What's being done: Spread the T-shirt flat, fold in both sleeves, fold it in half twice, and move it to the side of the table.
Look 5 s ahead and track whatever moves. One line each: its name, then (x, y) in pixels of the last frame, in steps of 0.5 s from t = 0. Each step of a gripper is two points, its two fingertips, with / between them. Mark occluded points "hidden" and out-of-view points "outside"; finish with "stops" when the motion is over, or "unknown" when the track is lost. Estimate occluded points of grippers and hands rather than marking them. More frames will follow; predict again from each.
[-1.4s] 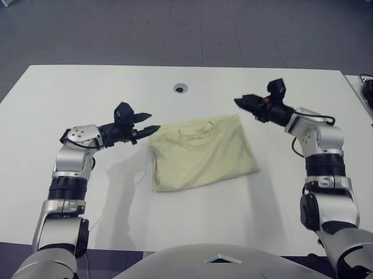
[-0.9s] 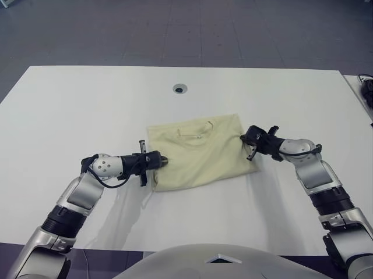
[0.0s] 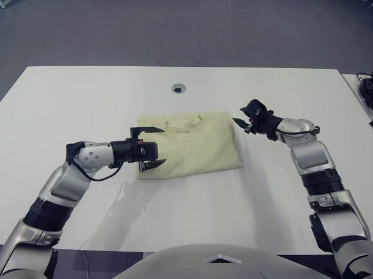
pale yellow T-shirt: (188, 145) (189, 144) (192, 150) (194, 161) (194, 161) (200, 156) (211, 148) stops
left gripper: (165, 131)/(167, 159) (154, 133)/(156, 163) (160, 120)/(154, 146) (187, 98)/(174, 119) (183, 99)/(177, 131) (181, 147)/(178, 179) (183, 153)/(177, 184) (181, 160)/(174, 187) (170, 154)/(166, 179) (173, 151)/(168, 173) (183, 157)/(178, 174)
right gripper: (240, 109)/(233, 118) (230, 106)/(223, 128) (228, 124)/(229, 154) (217, 146)/(216, 180) (235, 106)/(223, 134) (240, 97)/(225, 118) (261, 72)/(242, 98) (275, 85)/(249, 109) (265, 137)/(245, 166) (250, 160)/(241, 192) (238, 161)/(236, 190)

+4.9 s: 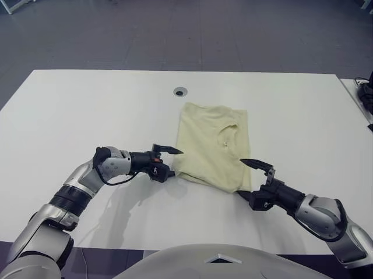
pale yellow T-shirt: (213, 148) (212, 149) (213, 163) (213, 176) (213, 190) (211, 181) (210, 178) (209, 173) (207, 169) (217, 151) (262, 129)
left gripper: (184, 153)/(178, 173) (182, 172)/(181, 178) (179, 185)/(178, 191) (175, 197)/(175, 204) (171, 210)/(172, 217) (175, 164)/(176, 170) (176, 137)/(178, 145) (175, 126)/(180, 140) (173, 118)/(183, 139) (154, 94)/(174, 113) (130, 73)/(161, 84)
right gripper: (240, 160)/(236, 191) (232, 168)/(234, 187) (243, 178)/(243, 195) (254, 188)/(251, 203) (265, 198)/(259, 211) (246, 165)/(240, 172) (240, 141)/(236, 146) (227, 139)/(225, 143) (212, 142)/(211, 144) (219, 125)/(219, 134) (267, 106)/(265, 118)

